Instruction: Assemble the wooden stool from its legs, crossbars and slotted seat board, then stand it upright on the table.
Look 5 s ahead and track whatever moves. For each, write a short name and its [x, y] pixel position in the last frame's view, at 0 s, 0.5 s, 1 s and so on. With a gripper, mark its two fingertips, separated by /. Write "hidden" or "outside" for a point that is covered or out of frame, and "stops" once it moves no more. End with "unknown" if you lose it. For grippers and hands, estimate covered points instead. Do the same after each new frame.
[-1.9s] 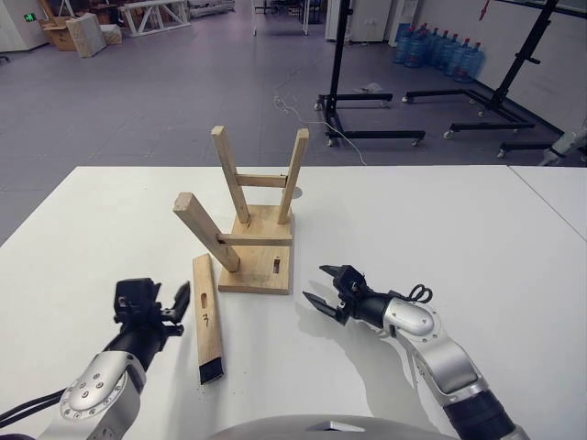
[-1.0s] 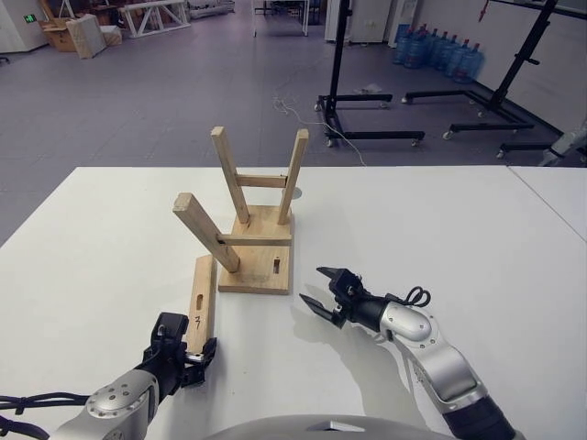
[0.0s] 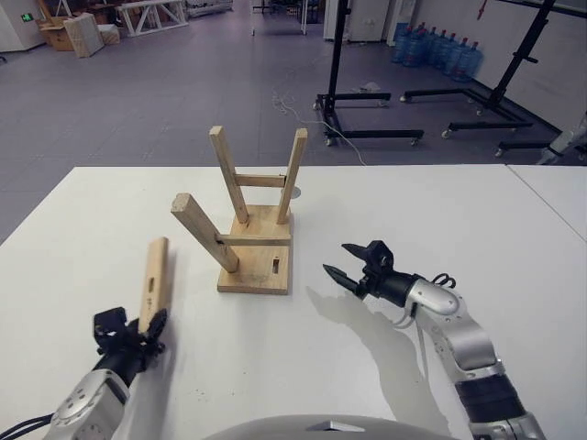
wooden stool leg marked 3: [152, 295] [139, 122] [258, 91] [315, 102] [338, 114] [357, 122] [384, 139] [354, 180] [324, 220] [326, 234] [328, 248]
wooden stool: [251, 222] [251, 222] [251, 222] [251, 222] [251, 222] [251, 222] [251, 222] [251, 222] [251, 222] [261, 233] [270, 243]
left gripper: [137, 319]/[165, 309] [120, 165]/[156, 166] [223, 137]/[258, 148] [266, 163]/[295, 181] [277, 179]/[302, 203] [260, 168]/[283, 189] [187, 133]/[205, 141] [190, 159]/[209, 164] [192, 185]/[212, 186] [197, 190]/[215, 191] [202, 194]/[217, 195]
right gripper: [323, 265]/[341, 245] [343, 175]/[355, 163] [354, 109]/[348, 98] [341, 108]/[350, 96] [341, 110]/[359, 108] [354, 118]/[370, 115] [372, 139]/[375, 123] [341, 181]/[346, 164] [311, 224]/[317, 204] [312, 238]/[320, 218] [313, 252]/[322, 231]

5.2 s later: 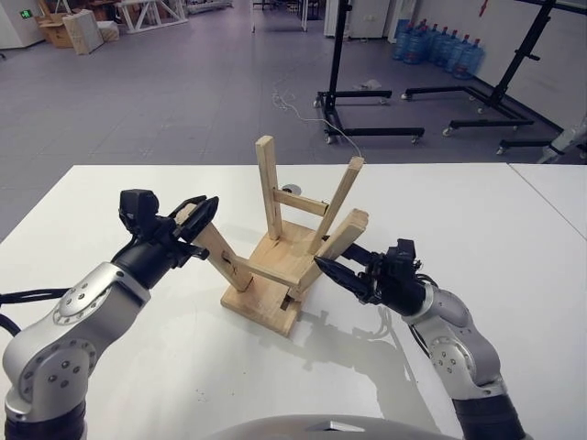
wooden stool leg marked 3: [328, 254] [334, 263] [334, 268] [329, 268] [325, 269] [312, 263] [304, 257] [309, 252] [323, 249] [349, 239] [361, 227]
wooden stool: [274, 247] [274, 249] [272, 249] [271, 247] [271, 246] [262, 240] [258, 236] [264, 235] [280, 232] [303, 216] [315, 207]
left gripper: [205, 196]/[218, 197] [203, 202]/[216, 202] [201, 204]/[215, 203] [201, 202]/[215, 201] [202, 200]/[216, 199] [194, 195]/[206, 194] [192, 193]/[205, 191] [200, 191]/[213, 189] [216, 188]/[228, 186] [237, 178]/[251, 178] [244, 159]/[266, 160]
right gripper: [314, 258]/[323, 236] [323, 268]/[328, 245] [321, 273]/[327, 250] [315, 276]/[322, 252] [309, 279]/[317, 254] [296, 272]/[304, 249] [289, 268]/[296, 245] [288, 264]/[297, 240] [289, 267]/[300, 240] [302, 261]/[319, 231] [320, 250]/[344, 225]

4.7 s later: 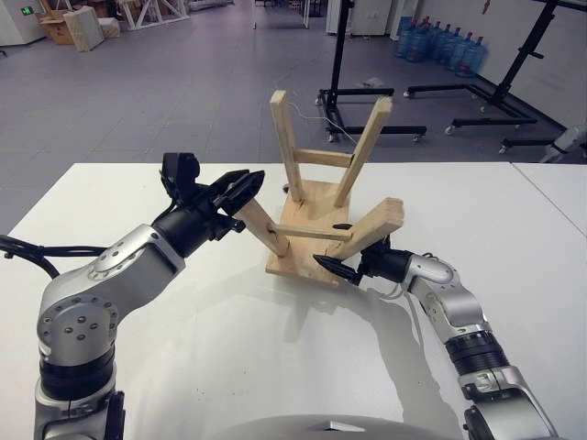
wooden stool leg marked 3: [365, 231] [359, 224] [364, 212] [369, 201] [368, 199] [369, 199] [369, 200] [367, 209] [366, 214] [360, 219] [351, 224]
wooden stool: [316, 202] [314, 211] [316, 206] [318, 202] [316, 202] [316, 202] [317, 201] [318, 204] [317, 208] [310, 213] [302, 217]
left gripper: [249, 170]/[264, 170] [240, 151]/[267, 153] [236, 155]/[263, 158] [232, 160]/[258, 162] [235, 165]/[261, 170] [253, 180]/[275, 191] [272, 194]/[290, 212] [283, 199]/[299, 218] [291, 200]/[306, 221] [292, 201]/[307, 224] [286, 200]/[302, 223]
right gripper: [313, 256]/[332, 226] [326, 246]/[352, 225] [329, 218]/[355, 189] [333, 191]/[357, 154] [331, 187]/[357, 148] [358, 179]/[389, 147] [385, 172]/[422, 145] [374, 168]/[414, 149] [387, 170]/[425, 162] [379, 182]/[415, 179] [350, 197]/[385, 189]

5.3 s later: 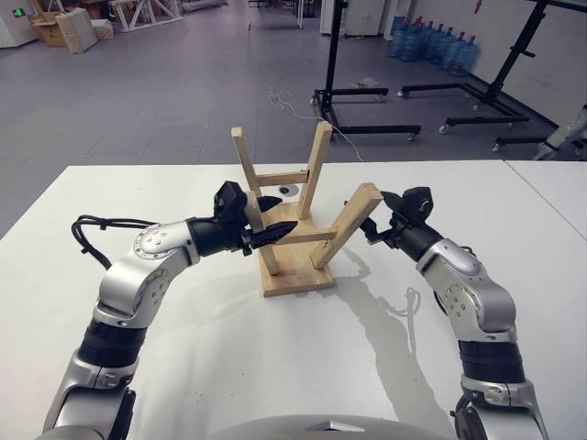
wooden stool leg marked 3: [347, 225] [341, 231] [338, 233] [339, 232] [316, 241] [238, 279] [236, 279] [227, 282] [205, 300] [212, 310] [217, 305]
wooden stool: [299, 218] [291, 224] [290, 226] [292, 225] [283, 225] [257, 246] [256, 246] [257, 248] [254, 262] [254, 267] [257, 263]
left gripper: [283, 200]/[298, 223] [245, 197]/[258, 222] [239, 116]/[257, 143] [269, 149]/[287, 174] [216, 107]/[241, 126] [121, 127]/[151, 138] [171, 223]/[193, 245] [200, 277]/[217, 303] [188, 294]/[203, 321] [197, 305]/[214, 334] [210, 307]/[228, 331]
right gripper: [345, 202]/[380, 192] [354, 192]/[387, 179] [365, 122]/[395, 110] [313, 156]/[338, 134] [317, 173]/[345, 152] [281, 270]/[289, 219] [333, 261]/[337, 229] [307, 267]/[320, 231] [302, 295]/[318, 250] [310, 291]/[326, 247] [313, 284]/[328, 242]

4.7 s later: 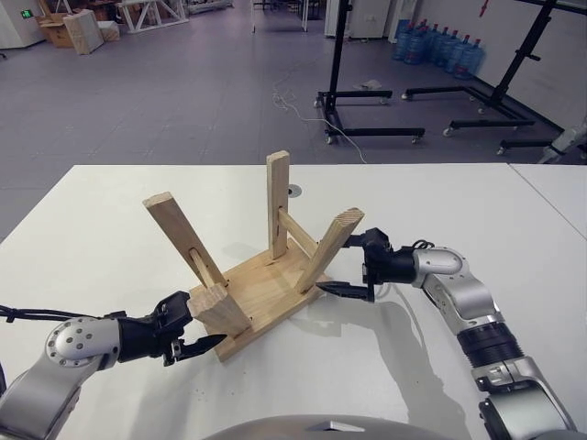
wooden stool leg marked 3: [221, 311] [215, 302] [207, 293] [197, 286] [206, 282] [219, 268] [232, 254] [240, 246] [240, 246] [241, 246] [251, 247]
wooden stool: [256, 267] [257, 261] [256, 256] [254, 257] [266, 264] [276, 274] [285, 284] [291, 290] [291, 290] [291, 290] [299, 297]
left gripper: [207, 306]/[227, 335] [211, 308]/[230, 327] [213, 308]/[230, 320] [207, 305]/[223, 317] [213, 302]/[228, 315] [214, 287]/[224, 298] [215, 272]/[220, 281] [216, 269]/[218, 283] [216, 285]/[218, 314] [216, 301]/[218, 344] [222, 311]/[231, 343]
right gripper: [316, 284]/[330, 241] [312, 285]/[327, 243] [307, 285]/[323, 246] [303, 287]/[317, 260] [316, 288]/[327, 271] [330, 284]/[340, 269] [344, 279]/[353, 267] [356, 289]/[362, 274] [364, 320]/[364, 294] [372, 350]/[367, 314] [371, 364]/[367, 327]

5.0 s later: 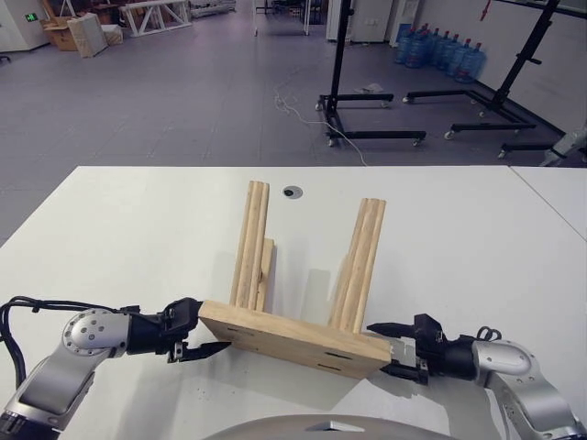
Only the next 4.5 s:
wooden stool leg marked 3: [251, 247] [243, 247] [239, 247] [237, 247] [234, 246] hidden hidden hidden hidden hidden
wooden stool: [299, 297] [297, 287] [296, 280] [295, 284] [312, 284] [343, 275] [309, 281] [306, 277] [301, 265] [285, 218]
left gripper: [222, 311]/[231, 343] [227, 319]/[233, 345] [229, 324]/[234, 346] [223, 327]/[229, 350] [218, 318]/[225, 337] [216, 287]/[222, 292] [196, 272]/[192, 261] [188, 272]/[178, 275] [244, 324]/[232, 350] [242, 253]/[257, 267]
right gripper: [371, 364]/[367, 327] [373, 355]/[371, 323] [366, 344]/[372, 316] [357, 336]/[372, 314] [397, 325]/[408, 312] [454, 288]/[461, 294] [415, 259]/[414, 272] [421, 261]/[403, 286] [359, 358]/[367, 358] [325, 302]/[323, 278]

